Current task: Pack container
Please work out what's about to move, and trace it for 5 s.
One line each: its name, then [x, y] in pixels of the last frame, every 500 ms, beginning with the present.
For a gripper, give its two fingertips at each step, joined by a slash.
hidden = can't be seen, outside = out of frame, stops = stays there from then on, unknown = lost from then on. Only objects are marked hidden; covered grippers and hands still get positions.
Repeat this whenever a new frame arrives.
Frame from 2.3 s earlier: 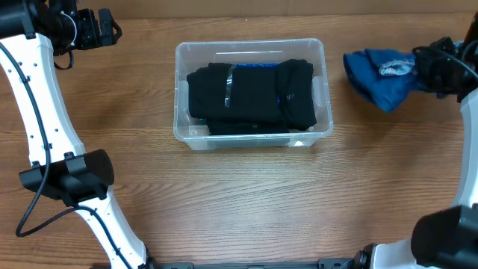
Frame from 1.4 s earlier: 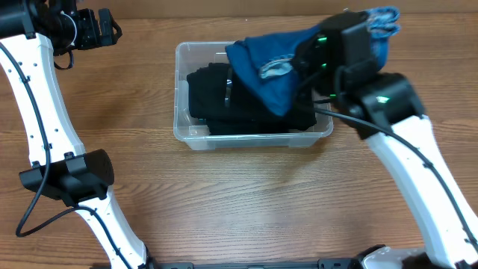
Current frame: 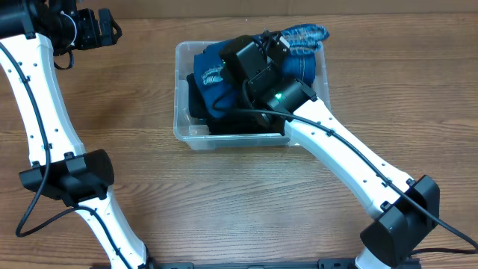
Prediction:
folded blue jeans: [260, 72] [261, 87] stops
right gripper: [246, 66]/[255, 58] [251, 84]/[260, 76] [248, 87]/[258, 79] [240, 97]/[252, 88] [269, 90]/[293, 67] [325, 64]/[358, 49] [387, 63]/[443, 58] [360, 147]/[401, 152] [358, 149]/[398, 153] [355, 151]/[395, 155] [354, 152]/[394, 155]

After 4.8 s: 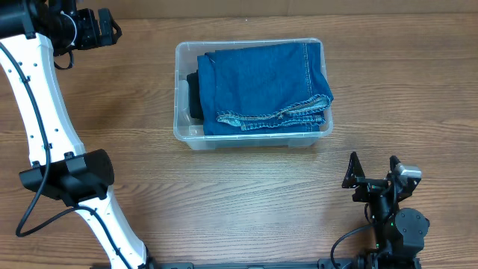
left gripper: [119, 28]/[121, 34] [113, 10]/[114, 17] [115, 25]/[117, 37] [108, 80]/[134, 89] [103, 131]/[151, 133] [114, 150]/[160, 152] [114, 156]/[159, 157] stops

